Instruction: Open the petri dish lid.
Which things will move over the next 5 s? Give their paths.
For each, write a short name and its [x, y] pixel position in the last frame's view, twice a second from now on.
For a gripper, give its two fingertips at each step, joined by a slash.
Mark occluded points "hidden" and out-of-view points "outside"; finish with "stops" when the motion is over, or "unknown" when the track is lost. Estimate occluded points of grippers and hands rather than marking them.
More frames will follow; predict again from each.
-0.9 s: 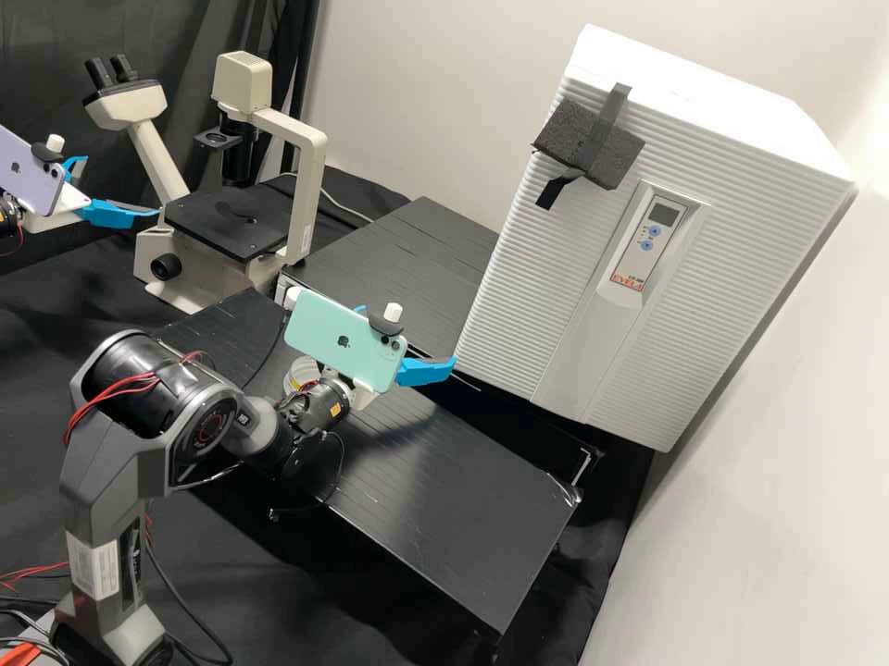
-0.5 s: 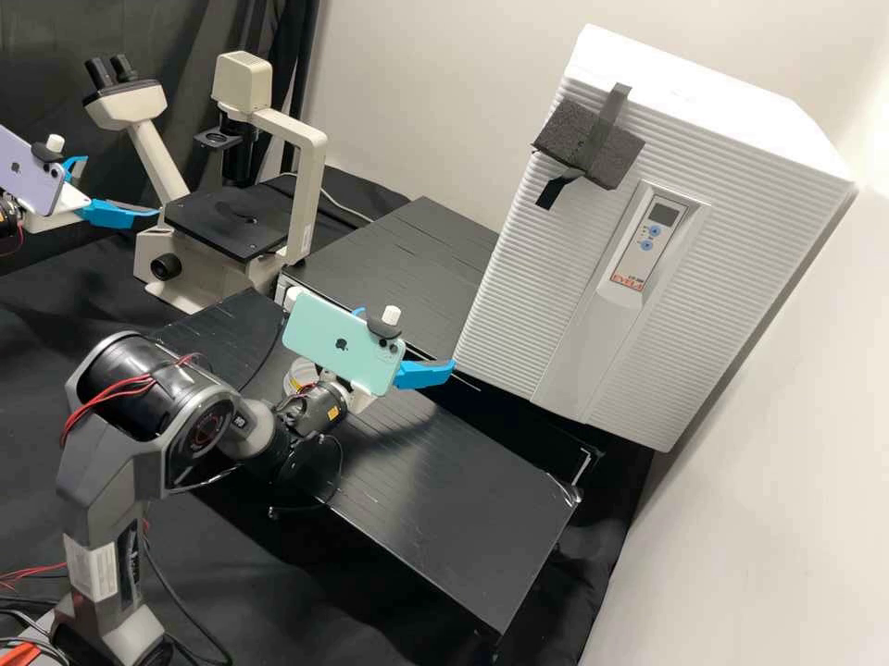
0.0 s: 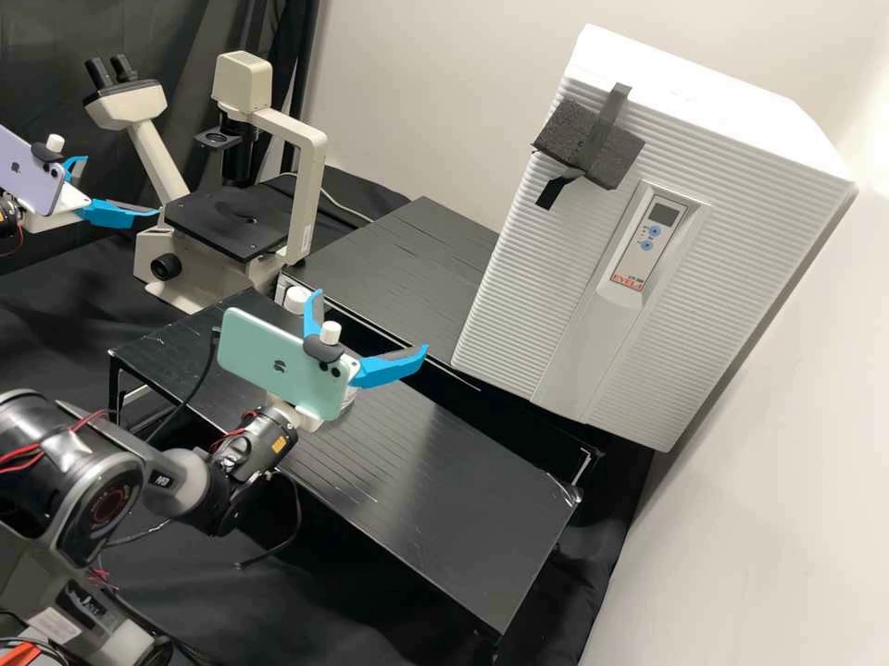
robot's right gripper: [413, 358]/[313, 303] [363, 369]/[260, 325] [357, 371]/[254, 329] [365, 385]/[266, 340] [357, 379]/[279, 343] [358, 377]/[279, 343] [366, 385]/[268, 342] [366, 384]/[268, 341] [366, 384]/[268, 341] [365, 390]/[268, 348] [359, 385]/[283, 351]

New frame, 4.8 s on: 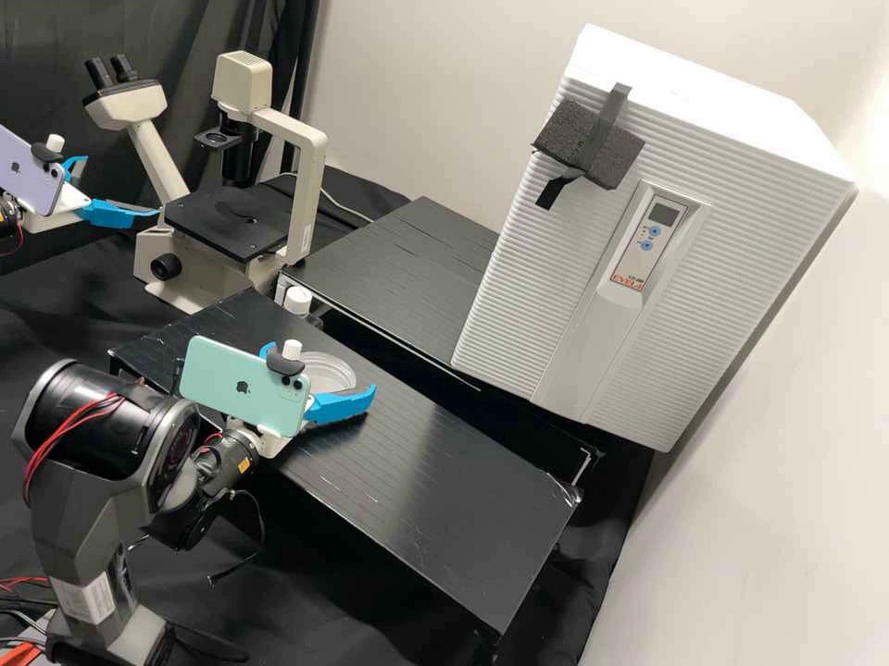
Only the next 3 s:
clear petri dish lid: [320, 379] [319, 377] [318, 376] [338, 386] [389, 415] [411, 439] [413, 456]
robot's right gripper: [360, 385]/[283, 351] [359, 384]/[283, 351] [360, 381]/[284, 347] [370, 386]/[295, 348] [420, 421]/[351, 358] [454, 494]/[384, 404] [449, 485]/[376, 401]

